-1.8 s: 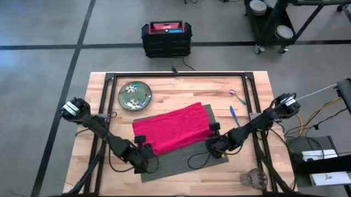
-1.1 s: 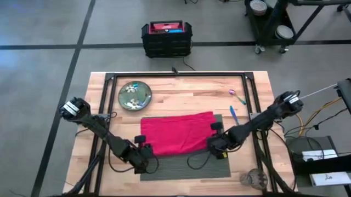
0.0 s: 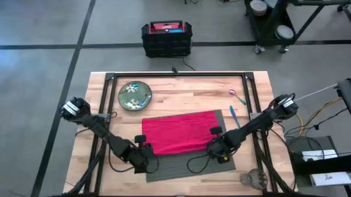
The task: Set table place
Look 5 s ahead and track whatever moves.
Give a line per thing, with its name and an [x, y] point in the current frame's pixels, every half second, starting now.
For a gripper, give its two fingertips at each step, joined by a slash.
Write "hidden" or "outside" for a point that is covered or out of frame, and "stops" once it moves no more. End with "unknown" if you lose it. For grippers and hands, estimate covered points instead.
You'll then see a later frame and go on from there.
red cloth napkin: [182, 134] [185, 140] [188, 147] [189, 148] [189, 148] [190, 148] [189, 151] [189, 151] [189, 146] [190, 143] [190, 141]
left gripper: [151, 153]/[150, 154] [150, 158]/[149, 159] [149, 164]/[148, 165] [153, 166]/[152, 167] [154, 165]/[152, 166] [153, 164]/[152, 165] [152, 166]/[151, 167] [153, 161]/[152, 162] [156, 145]/[155, 147] [158, 136]/[157, 137] [159, 133]/[157, 134]
right gripper: [211, 147]/[212, 149] [215, 155]/[216, 157] [219, 164]/[220, 165] [219, 165]/[221, 167] [219, 165]/[220, 167] [220, 165]/[221, 167] [220, 168]/[221, 170] [222, 164]/[223, 166] [222, 149]/[223, 150] [219, 138]/[220, 140] [218, 135]/[219, 136]

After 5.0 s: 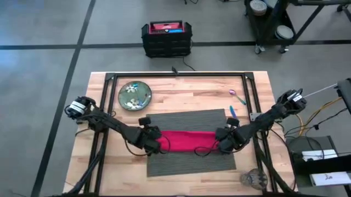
left gripper: [159, 133]/[157, 134] [160, 133]/[159, 135] [162, 138]/[160, 140] [161, 137]/[160, 140] [162, 138]/[161, 140] [163, 137]/[162, 140] stops
right gripper: [218, 135]/[219, 136] [215, 132]/[216, 135] [203, 132]/[204, 135] [209, 131]/[210, 134] [201, 131]/[202, 135] [203, 131]/[204, 135] [207, 131]/[208, 135] [211, 131]/[212, 135] [213, 132]/[215, 136] [216, 132]/[217, 137] [220, 131]/[220, 138]

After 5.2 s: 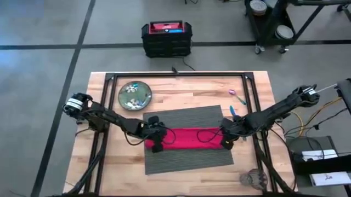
red cloth napkin: [186, 138] [186, 138] [186, 138] [186, 138] [186, 138] [185, 138] [184, 137] [184, 137] [182, 137] [179, 137] [172, 137]
left gripper: [163, 135]/[162, 137] [165, 135]/[164, 137] [171, 132]/[170, 135] [169, 135]/[168, 137] [169, 136]/[168, 138] [169, 136]/[168, 138] [171, 137]/[170, 140] [172, 138]/[171, 140] [171, 138]/[170, 140] [168, 138]/[167, 140] [162, 139]/[161, 142]
right gripper: [222, 130]/[222, 138] [222, 131]/[223, 139] [222, 131]/[223, 140] [223, 133]/[223, 142] [222, 134]/[222, 141] [220, 134]/[220, 138] [220, 135]/[220, 137] [216, 133]/[216, 135] [209, 129]/[210, 131] [199, 129]/[199, 131] [183, 133]/[183, 136]

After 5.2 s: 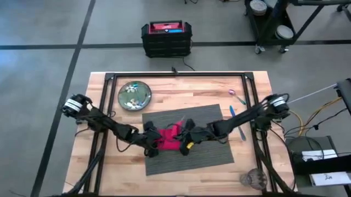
left gripper: [159, 140]/[158, 142] [154, 142]/[153, 144] [150, 143]/[149, 146] [150, 143]/[149, 145] [151, 142]/[150, 145] [157, 136]/[157, 143] [155, 135]/[155, 145] [154, 136]/[152, 146] [153, 136]/[151, 146] [153, 137]/[151, 145] [150, 138]/[149, 146]
right gripper: [177, 135]/[177, 137] [167, 138]/[167, 140] [158, 140]/[158, 142] [155, 139]/[156, 142] [160, 137]/[160, 142] [174, 136]/[174, 140] [176, 137]/[177, 140] [177, 138]/[178, 141] [179, 139]/[179, 142] [186, 141]/[186, 143] [185, 140]/[186, 143]

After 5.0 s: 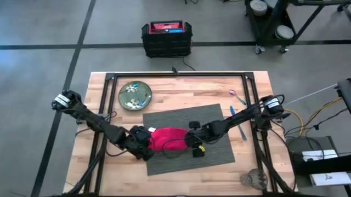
left gripper: [150, 138]/[149, 146] [148, 136]/[146, 144] [146, 137]/[144, 144] [150, 137]/[148, 144] [150, 139]/[149, 143] [150, 140]/[149, 143] [157, 143]/[156, 145] [162, 145]/[161, 147] stops
right gripper: [185, 140]/[186, 143] [180, 137]/[181, 140] [182, 138]/[183, 141] [177, 137]/[177, 140] [179, 135]/[179, 139] [181, 133]/[182, 137] [177, 132]/[179, 138] [174, 133]/[177, 140] [172, 135]/[177, 142] [172, 140]/[178, 152] [172, 144]/[177, 156]

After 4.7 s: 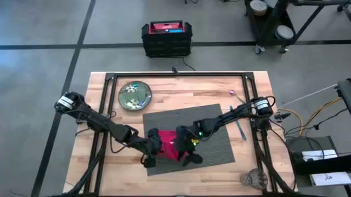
red cloth napkin: [170, 144] [170, 144] [170, 144] [169, 144] [171, 143] [171, 144] [170, 144] [170, 145] [170, 145] [170, 140] [172, 118]
left gripper: [161, 146]/[160, 148] [161, 146]/[160, 148] [161, 146]/[160, 149] [161, 147]/[160, 149] [166, 146]/[164, 150] [165, 138]/[161, 147] [169, 134]/[165, 143] [171, 138]/[168, 145] [173, 141]/[171, 145] [170, 136]/[169, 138] [162, 107]/[161, 109]
right gripper: [173, 143]/[179, 159] [172, 144]/[176, 155] [170, 144]/[173, 151] [168, 144]/[170, 147] [185, 142]/[186, 144] [190, 155]/[191, 158] [187, 158]/[188, 160] [187, 158]/[188, 160] [187, 158]/[188, 160] [189, 152]/[190, 154] [198, 121]/[199, 123]

